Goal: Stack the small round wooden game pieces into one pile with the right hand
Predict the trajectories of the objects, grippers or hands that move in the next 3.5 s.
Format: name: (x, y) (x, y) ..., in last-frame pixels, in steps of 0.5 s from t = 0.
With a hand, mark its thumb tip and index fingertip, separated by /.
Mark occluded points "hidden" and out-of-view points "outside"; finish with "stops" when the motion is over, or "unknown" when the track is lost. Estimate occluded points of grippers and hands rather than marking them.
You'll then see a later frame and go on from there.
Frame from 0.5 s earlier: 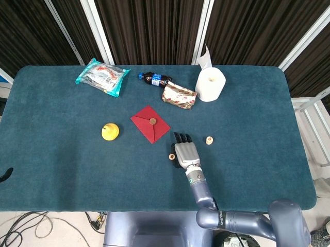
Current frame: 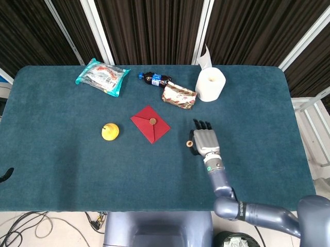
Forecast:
round wooden game piece: (189, 144) (200, 139) (209, 136) (209, 138) stops
right robot hand: (190, 147)/(190, 139) (201, 143)/(201, 135) (210, 140)/(210, 133) (210, 142)/(210, 134) (210, 143)/(210, 135) (210, 143)/(210, 135) (210, 141)/(210, 131) (209, 138)/(209, 125)

